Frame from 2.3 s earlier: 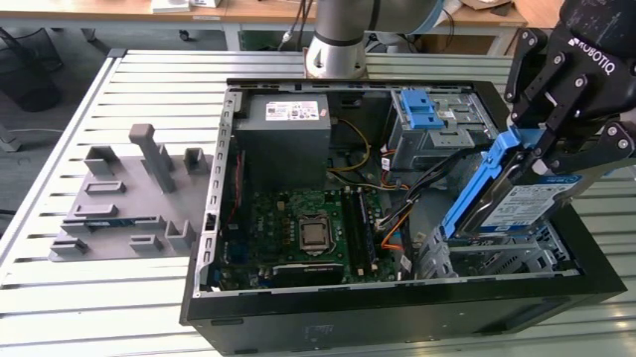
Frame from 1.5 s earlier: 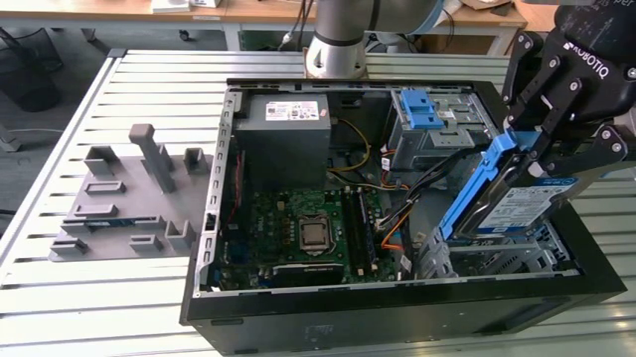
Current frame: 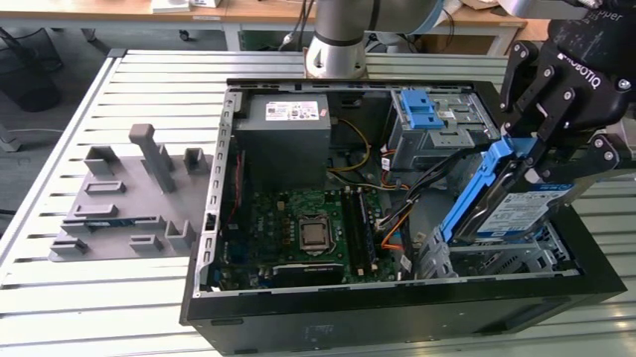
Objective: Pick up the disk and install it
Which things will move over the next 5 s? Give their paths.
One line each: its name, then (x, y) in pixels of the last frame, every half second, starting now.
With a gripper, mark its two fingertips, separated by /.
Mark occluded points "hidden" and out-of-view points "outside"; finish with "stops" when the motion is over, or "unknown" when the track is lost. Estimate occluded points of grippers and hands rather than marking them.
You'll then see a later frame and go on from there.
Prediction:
hard drive in blue caddy: (516, 193) (508, 205) (500, 217) (492, 228) (486, 237) (483, 242) (480, 247) (478, 253) (475, 258) stops
gripper: (500, 163)/(512, 186) (500, 163)/(512, 186) (500, 163)/(512, 186) (496, 166)/(508, 189) (494, 164)/(510, 193) (492, 170)/(507, 198) (492, 184)/(498, 196) (491, 195)/(491, 195) stops

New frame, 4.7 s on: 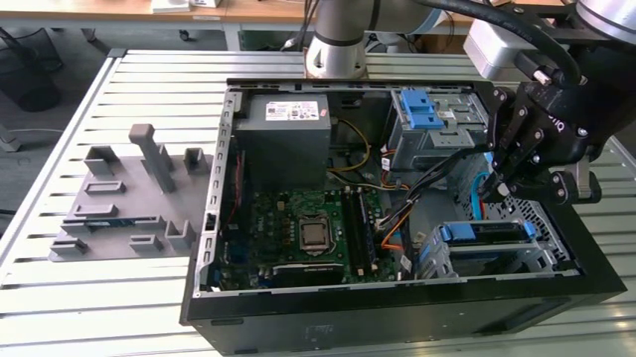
gripper: (489, 197)/(489, 198) (490, 197)/(490, 198) (500, 197)/(500, 197) (511, 196)/(511, 197) (521, 196)/(521, 197) (523, 197)/(523, 197) stops

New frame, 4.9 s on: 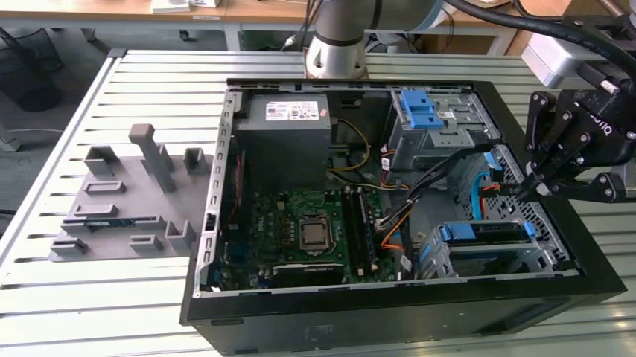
gripper: (526, 196)/(526, 197) (525, 195)/(526, 196) (525, 186)/(525, 187) (521, 180)/(521, 180) (518, 178)/(518, 179) (517, 181)/(517, 182) (513, 181)/(516, 186) (509, 180)/(515, 191) (508, 182)/(513, 193) (506, 184)/(512, 194) (506, 184)/(508, 189)

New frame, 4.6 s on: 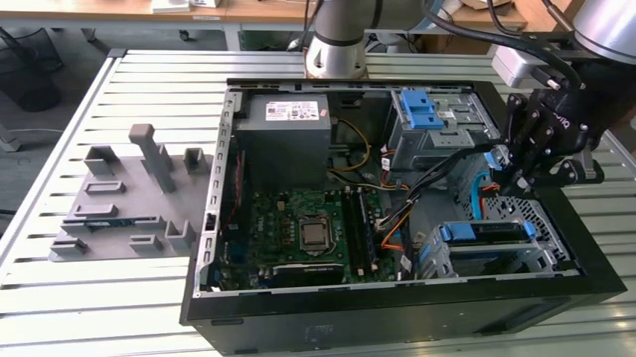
black SATA power connector: (507, 189) (504, 186) (502, 183) (503, 188) (504, 195) (505, 202) (505, 205) (506, 209) (506, 211) stops
gripper: (506, 184)/(511, 193) (505, 182)/(507, 187) (503, 181)/(506, 186) (506, 188)/(508, 192) (507, 194)/(509, 199) (509, 204)/(511, 209) (508, 206)/(510, 211) (508, 209)/(511, 214) (509, 213)/(511, 218) stops

